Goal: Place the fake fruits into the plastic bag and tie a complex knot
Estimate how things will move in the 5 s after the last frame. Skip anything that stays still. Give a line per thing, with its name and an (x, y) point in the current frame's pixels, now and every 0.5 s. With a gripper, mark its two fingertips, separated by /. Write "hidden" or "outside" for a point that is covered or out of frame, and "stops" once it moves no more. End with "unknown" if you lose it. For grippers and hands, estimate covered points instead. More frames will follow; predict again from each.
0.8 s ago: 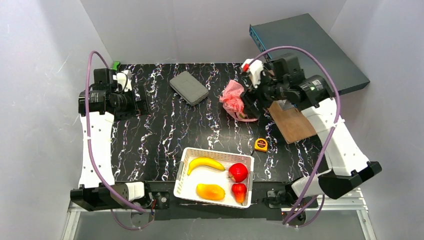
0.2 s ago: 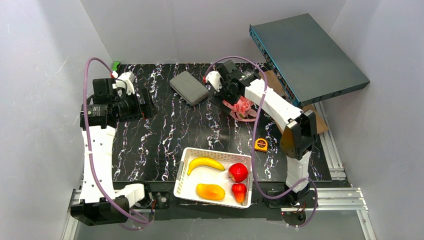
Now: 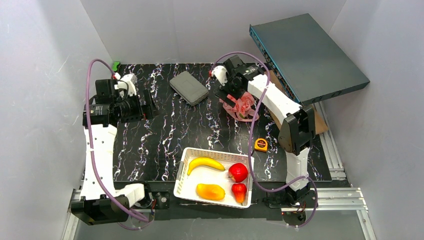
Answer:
pink plastic bag: (239, 106) (242, 106) (235, 101) (215, 98) (202, 96) (203, 96) (202, 101) (198, 110) (201, 121) (199, 124) (195, 124)
robot's left gripper: (140, 116)/(159, 113) (141, 117)/(160, 115) (149, 118)/(166, 117) (178, 106)/(188, 110) (187, 107)/(187, 107) (163, 109)/(164, 109) (167, 95)/(178, 108) (203, 107)/(205, 111) (169, 122)/(169, 122) (167, 128)/(172, 126) (175, 106)/(188, 116)
robot's right gripper: (230, 105)/(240, 90) (235, 104)/(244, 90) (235, 104)/(235, 104) (212, 99)/(212, 99) (213, 104)/(213, 104) (235, 99)/(235, 99) (226, 104)/(226, 104) (216, 112)/(216, 112) (230, 109)/(233, 105) (230, 119)/(240, 110) (236, 133)/(247, 124)

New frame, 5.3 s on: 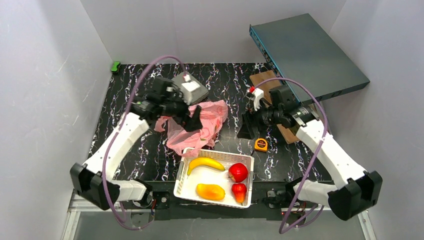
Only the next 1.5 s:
pink plastic bag: (194, 125) (192, 123) (200, 105) (204, 97)
robot's left gripper: (190, 114)/(202, 126) (193, 136)/(202, 141) (203, 118)/(203, 118) (207, 115)/(207, 115)
robot's right gripper: (237, 135)/(248, 126) (242, 140)/(254, 130) (237, 136)/(248, 126) (220, 123)/(230, 114)

